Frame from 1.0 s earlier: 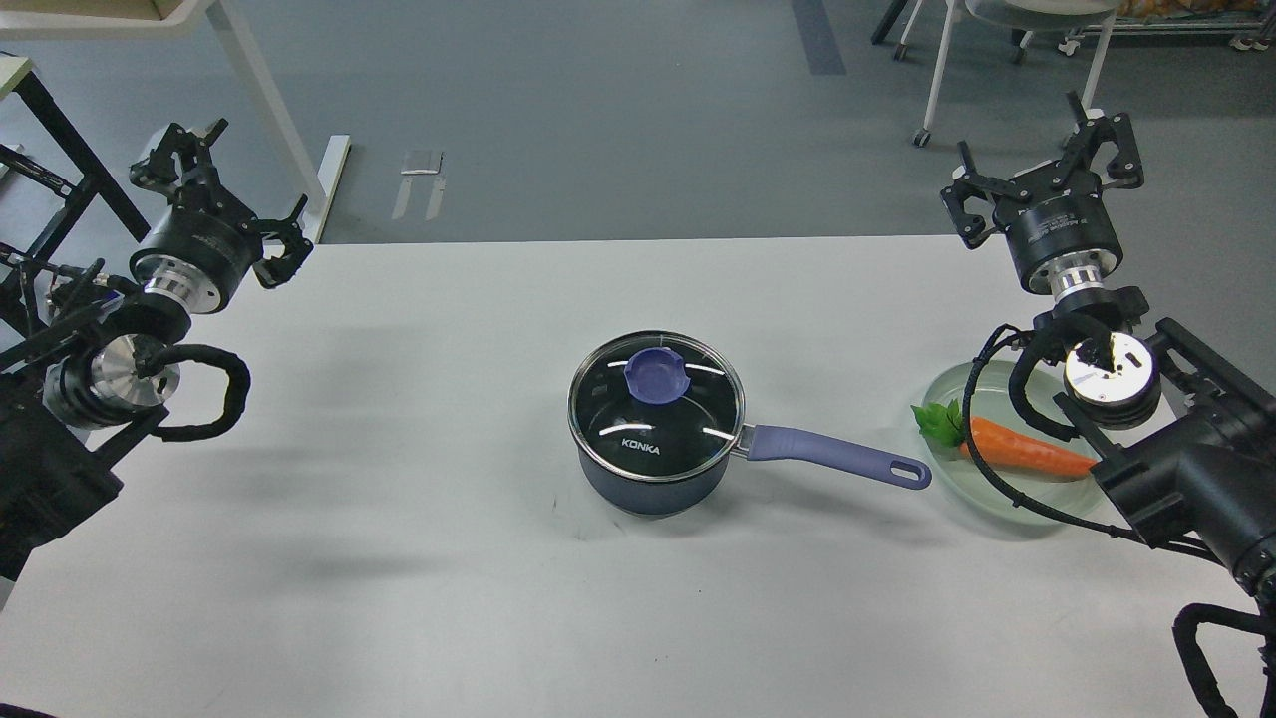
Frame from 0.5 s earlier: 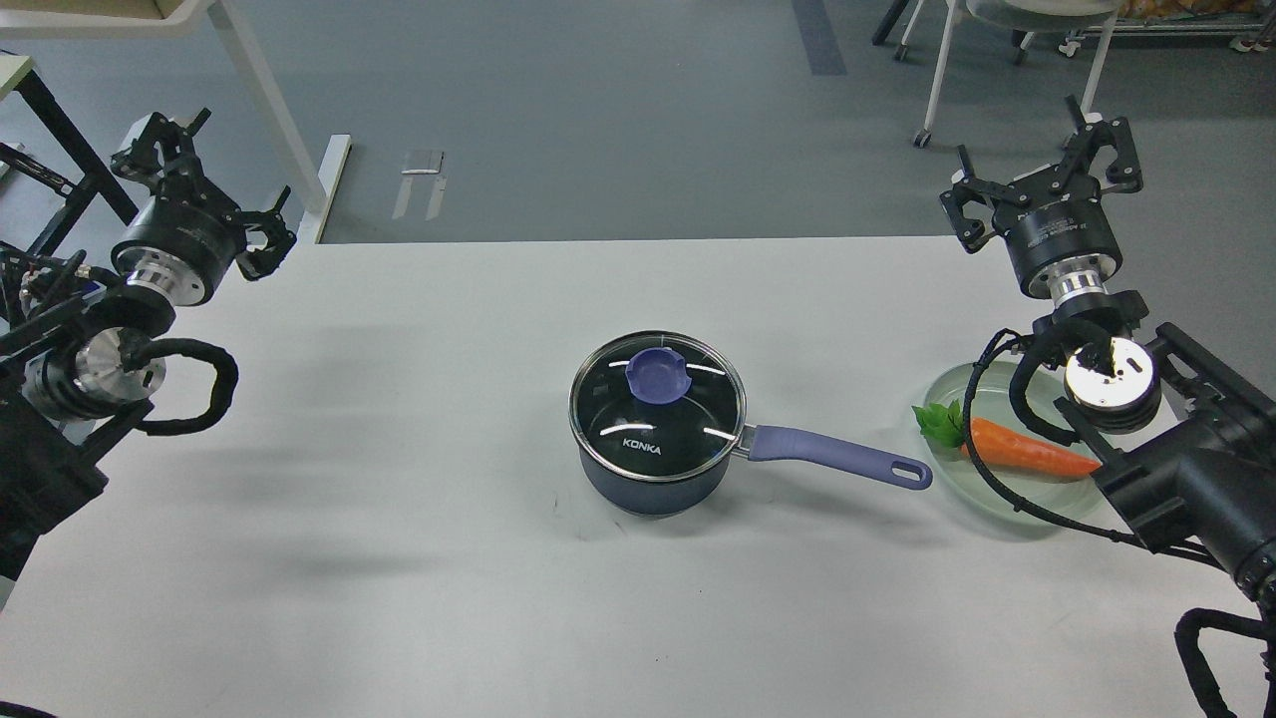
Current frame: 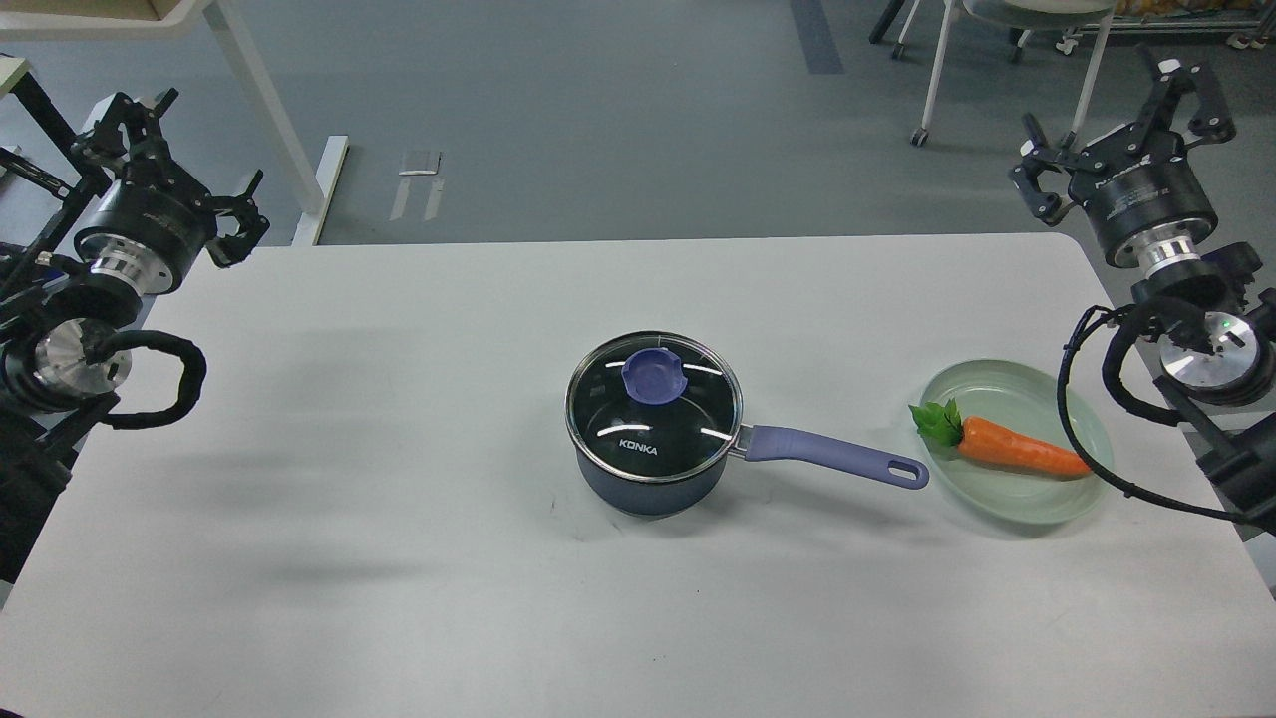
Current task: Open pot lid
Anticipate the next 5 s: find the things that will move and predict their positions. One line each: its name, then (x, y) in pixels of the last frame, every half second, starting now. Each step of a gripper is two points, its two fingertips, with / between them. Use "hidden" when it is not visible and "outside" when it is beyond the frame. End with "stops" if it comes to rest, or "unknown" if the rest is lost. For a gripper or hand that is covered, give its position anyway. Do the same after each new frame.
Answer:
glass lid with blue knob: (656, 405) (656, 405) (656, 405) (656, 405) (656, 405) (666, 385) (658, 385) (648, 393) (644, 395) (644, 395) (558, 374)
robot's left gripper: (173, 98)/(250, 170) (185, 88)/(254, 166) (273, 89)/(324, 173) (281, 90)/(333, 174) (281, 69)/(334, 156) (336, 55)/(375, 145) (660, 180)/(610, 174) (704, 394)/(666, 318) (688, 382)/(649, 314) (677, 399)/(644, 339) (669, 376)/(648, 344)
robot's right gripper: (1143, 49)/(1040, 109) outside/(1038, 34) (785, 284)/(834, 253) (827, 487)/(861, 415) (817, 477)/(837, 436) (823, 464)/(832, 446) (819, 462)/(828, 444) (805, 468)/(813, 450) stops

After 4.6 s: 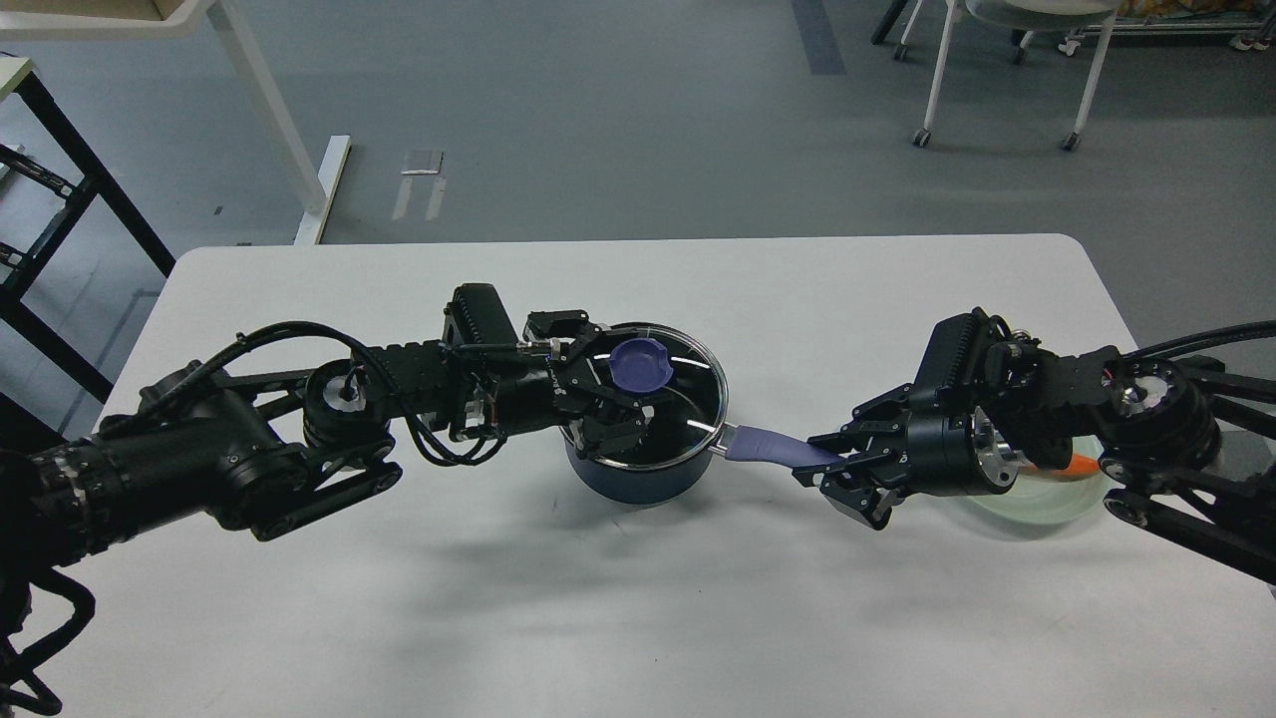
glass lid with blue knob: (644, 395) (533, 367) (417, 369) (311, 464) (307, 454) stops
robot's left gripper: (672, 397)/(647, 350) (659, 361)/(638, 329) (419, 351)/(398, 322) (315, 454)/(291, 428) (322, 458)/(275, 411) (295, 336)/(228, 304) (218, 92)/(174, 135) (223, 38)/(235, 117) (237, 60)/(295, 138) (261, 64)/(339, 133) (268, 64)/(349, 131)
robot's right gripper: (801, 473)/(810, 455) (800, 474)/(809, 454) (802, 472)/(812, 452) (800, 473)/(809, 454) (800, 484)/(814, 453) (797, 486)/(832, 416) (811, 192)/(865, 171) outside outside/(1002, 52) (1060, 82)/(961, 127) (1016, 110)/(922, 153)

